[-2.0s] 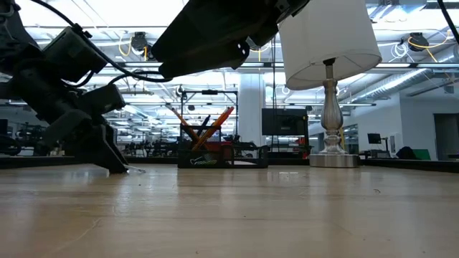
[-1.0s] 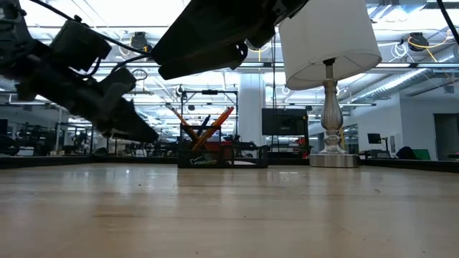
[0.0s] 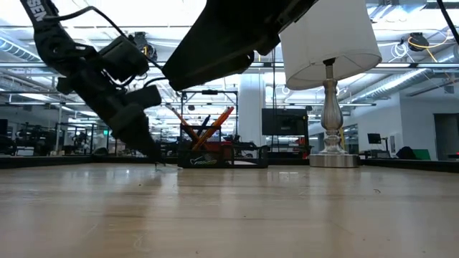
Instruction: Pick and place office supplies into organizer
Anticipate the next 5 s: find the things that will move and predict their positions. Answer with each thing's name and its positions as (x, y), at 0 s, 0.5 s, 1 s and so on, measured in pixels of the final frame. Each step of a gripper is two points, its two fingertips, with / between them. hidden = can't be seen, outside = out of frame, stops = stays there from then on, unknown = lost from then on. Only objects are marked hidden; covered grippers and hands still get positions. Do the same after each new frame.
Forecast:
small silver metal clip: (167, 168) (163, 168) (158, 168) (160, 168) (153, 168) (154, 169) (155, 171) (155, 171) (155, 171) (166, 161) (184, 145)
robot's left gripper: (163, 159)/(165, 158) (162, 177)/(163, 182) (161, 181)/(161, 182) (167, 177)/(167, 177) (170, 168)/(171, 167) (158, 158)/(160, 152) (144, 166)/(138, 171) (138, 175)/(135, 177) (141, 173)/(140, 174) (150, 166)/(150, 165) (170, 145)/(174, 143)

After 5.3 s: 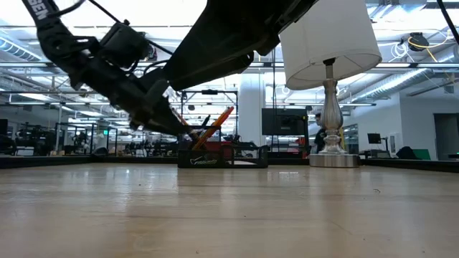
small silver metal clip: (195, 135) (199, 135) (197, 148) (196, 156) (196, 160) stops
robot's left gripper: (181, 134)/(185, 131) (193, 125)/(198, 122) (187, 146)/(195, 143) (196, 138)/(199, 132) (172, 67)/(164, 54) (130, 71)/(119, 59) (116, 50)/(104, 37) (98, 47)/(85, 34) (103, 57)/(94, 46) (104, 64)/(95, 55) (104, 63)/(95, 55)
robot's right gripper: (168, 78)/(174, 88) (169, 79)/(175, 88) (163, 83)/(169, 92) (166, 63)/(172, 76) (235, 37)/(231, 56) (301, 40)/(290, 56) (316, 15)/(303, 32) (362, 30)/(345, 45) (360, 45)/(344, 57) stops

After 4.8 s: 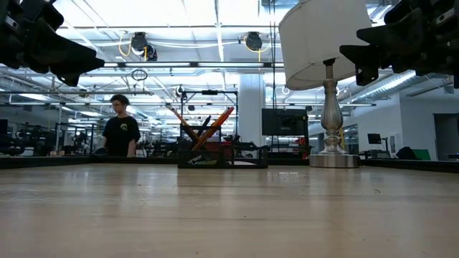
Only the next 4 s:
robot's right gripper: (359, 47)/(343, 60) (359, 47)/(343, 60) (359, 47)/(343, 60) (373, 90)/(356, 95) (372, 69)/(358, 68) stops

